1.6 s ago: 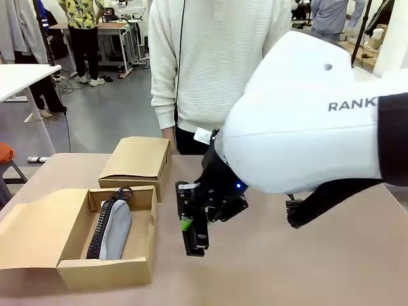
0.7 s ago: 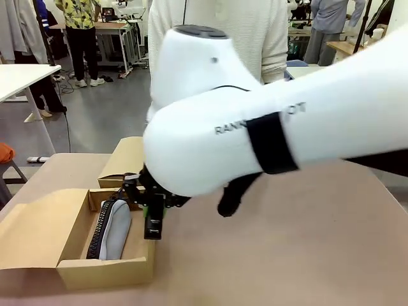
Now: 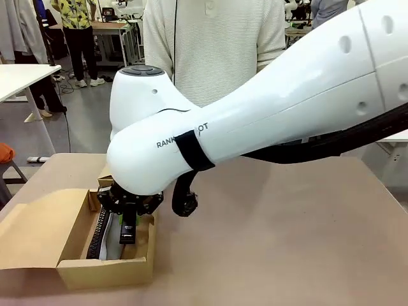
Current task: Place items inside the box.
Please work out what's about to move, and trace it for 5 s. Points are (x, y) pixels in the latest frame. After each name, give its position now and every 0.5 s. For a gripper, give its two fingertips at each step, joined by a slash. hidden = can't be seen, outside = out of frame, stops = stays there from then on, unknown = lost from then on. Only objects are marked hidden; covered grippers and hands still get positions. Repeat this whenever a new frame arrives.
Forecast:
black stapler: (128, 224) (135, 233) (142, 241) stops
robot's left gripper: outside outside outside outside outside outside outside outside outside outside (9, 193)/(22, 176)
robot's right gripper: (135, 224)/(122, 223) (138, 220)/(115, 219) (152, 211)/(113, 208) (200, 201)/(165, 190) (245, 218)/(215, 199) (268, 201)/(245, 176) (359, 190)/(370, 149) (383, 197)/(396, 158) (384, 195)/(400, 155) stops

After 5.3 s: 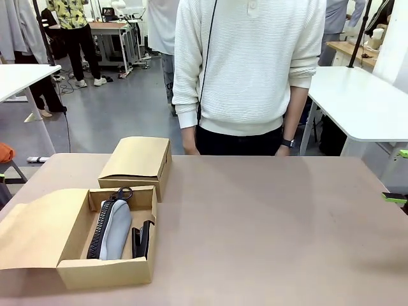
cardboard box with hinged lid: (83, 237) (83, 237) (83, 237) (83, 237) (82, 235) (82, 234) (81, 231) (81, 228) (80, 225) (93, 231) (105, 236)
robot's left gripper: outside/(6, 182) outside/(7, 185) outside outside (1, 222)/(6, 197) (16, 212)/(22, 187) (14, 198)/(21, 172) (11, 195)/(17, 166) (19, 177)/(23, 148) (42, 165)/(47, 135) (74, 189)/(84, 160)

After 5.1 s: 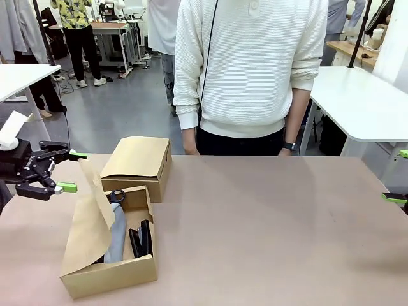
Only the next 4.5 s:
robot's left gripper: (78, 190)/(87, 161) (92, 174)/(99, 145) (102, 165)/(106, 136) (115, 172)/(120, 145) (127, 210)/(136, 181) (128, 224)/(139, 195) (122, 219)/(133, 192) (31, 215)/(65, 187) outside/(20, 203) (22, 168)/(34, 189)

